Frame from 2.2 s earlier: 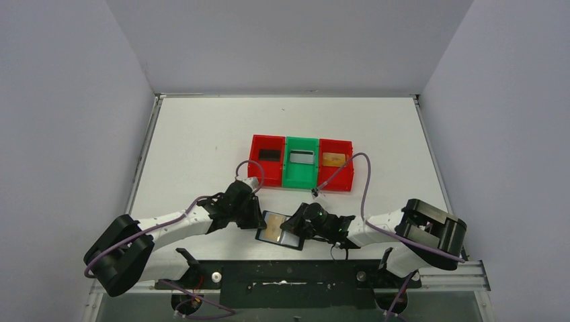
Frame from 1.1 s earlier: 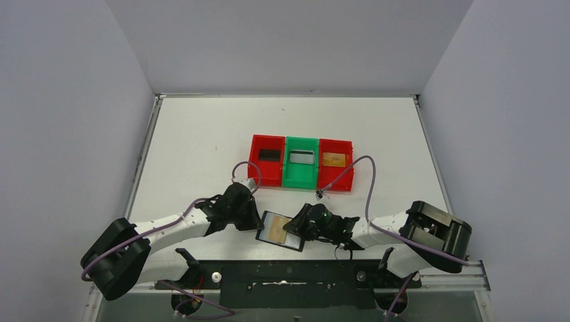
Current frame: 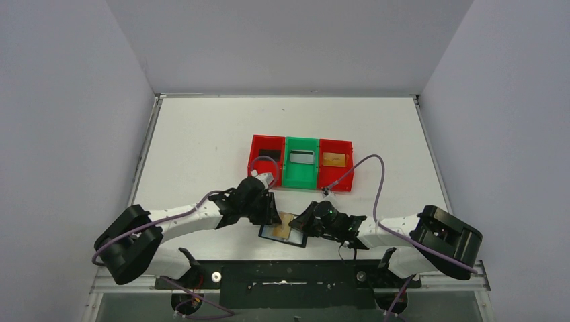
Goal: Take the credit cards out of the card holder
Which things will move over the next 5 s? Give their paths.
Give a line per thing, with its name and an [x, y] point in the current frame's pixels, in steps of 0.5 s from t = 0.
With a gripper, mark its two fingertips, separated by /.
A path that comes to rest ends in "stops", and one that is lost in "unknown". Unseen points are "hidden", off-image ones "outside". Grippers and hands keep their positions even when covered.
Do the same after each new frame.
gold credit card: [282, 226] [282, 226] [281, 226] [281, 227] [281, 227] [281, 227] [281, 227] [289, 224] [304, 213] [331, 186] [329, 165]
left gripper: [274, 225]/[281, 221] [273, 227]/[280, 223] [272, 228]/[279, 224] [272, 229]/[278, 224] [271, 229]/[277, 225] [270, 229]/[277, 225] [270, 229]/[276, 225] [269, 229]/[276, 225] [265, 220]/[267, 211] [250, 189]/[238, 163] [238, 183]/[223, 161]
right gripper: [289, 225]/[290, 222] [287, 225]/[289, 222] [285, 226]/[286, 223] [287, 226]/[288, 223] [286, 227]/[288, 224] [285, 227]/[286, 224] [283, 227]/[284, 224] [291, 224]/[292, 221] [305, 214]/[306, 212] [331, 190]/[331, 186] [330, 169]/[330, 165]

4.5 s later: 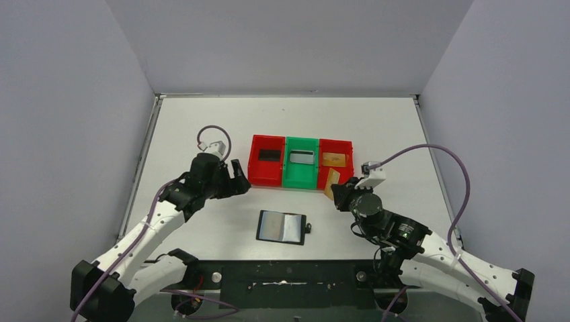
gold credit card: [332, 184] [329, 163] hidden hidden hidden hidden hidden hidden [336, 159] stops
left gripper: [249, 187]/[236, 160] [238, 183]/[223, 161] [234, 181]/[218, 160] [234, 181]/[217, 161] [234, 181]/[217, 162] [234, 181]/[217, 162] [234, 181]/[217, 162] [234, 181]/[217, 162] [234, 181]/[217, 162] [226, 180]/[208, 161] [218, 180]/[200, 160]
right gripper: [332, 189]/[332, 185] [330, 168]/[330, 164] [329, 162]/[329, 159] [330, 161]/[330, 157] [330, 161]/[330, 157] [330, 161]/[330, 157] [330, 162]/[330, 157] [323, 161]/[318, 146] [314, 162]/[308, 135] [282, 194]/[279, 176] [252, 223]/[252, 214]

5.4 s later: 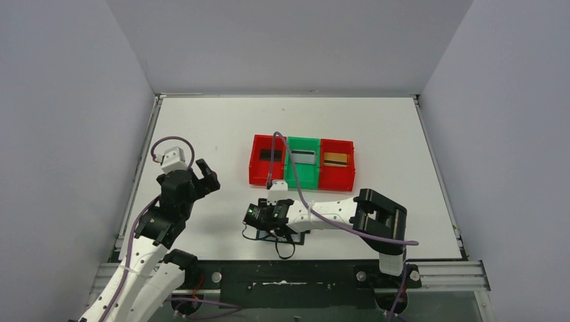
left gripper: [218, 180]/[200, 160] [218, 180]/[201, 160] [230, 181]/[211, 162] [262, 209]/[236, 183] [270, 217]/[247, 189] [276, 221]/[257, 192] [280, 221]/[259, 194] [291, 220]/[272, 189] [289, 213]/[270, 186] [260, 199]/[236, 179] [243, 202]/[219, 183]
right gripper: [251, 225]/[251, 216] [253, 225]/[253, 217] [267, 226]/[266, 220] [273, 223]/[274, 220] [274, 222]/[276, 219] [277, 221]/[279, 217] [280, 217]/[281, 214] [298, 219]/[298, 213] [298, 217]/[298, 210] [296, 211]/[294, 204] [292, 185]/[291, 176]

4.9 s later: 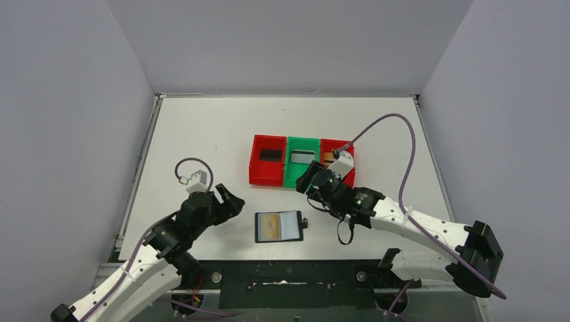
left gripper: [244, 203]/[220, 184] [239, 200]/[217, 181] [240, 200]/[218, 180] [242, 200]/[220, 180] [247, 202]/[225, 180] [254, 207]/[232, 183] [263, 215]/[243, 187] [266, 221]/[251, 192] [268, 228]/[257, 198] stops
right gripper: [298, 190]/[297, 181] [266, 165]/[265, 154] [265, 162]/[262, 151] [266, 162]/[263, 148] [270, 165]/[270, 144] [271, 183]/[272, 165] [271, 211]/[272, 205] [273, 221]/[274, 217] [275, 226]/[277, 223] stops

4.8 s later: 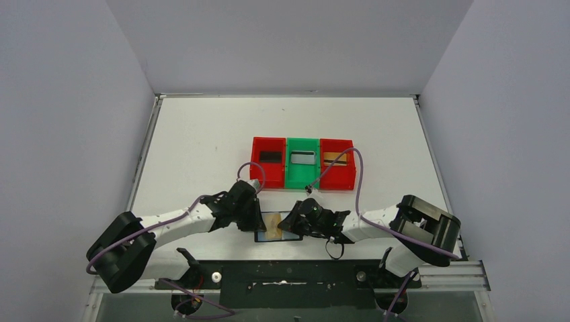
left gripper: [265, 230]/[258, 201] [263, 229]/[257, 202] [266, 227]/[259, 200] [269, 226]/[262, 197] [267, 224]/[260, 196] [262, 222]/[255, 195] [267, 219]/[259, 191] [272, 226]/[263, 196] [272, 223]/[262, 194] [273, 216]/[264, 189] [272, 226]/[263, 197]

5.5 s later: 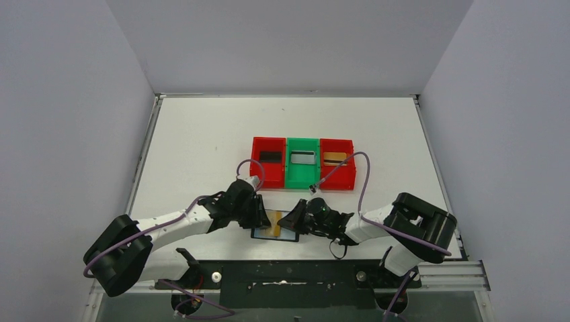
gold credit card: [273, 224] [276, 224] [276, 223] [286, 215] [295, 207] [307, 193] hidden hidden hidden hidden hidden
left gripper: [271, 226]/[262, 197] [270, 226]/[261, 197] [269, 226]/[260, 197] [265, 224]/[257, 196] [264, 201]/[250, 173] [236, 180]/[218, 157] [232, 183]/[216, 163] stops
right gripper: [277, 224]/[279, 221] [279, 224]/[281, 221] [279, 222]/[281, 220] [290, 215]/[291, 213] [298, 208]/[299, 206] [309, 197]/[310, 194] [325, 181]/[325, 178] [329, 172]/[329, 169] [331, 168]/[331, 164] [331, 163]/[331, 159] [330, 160]/[330, 157]

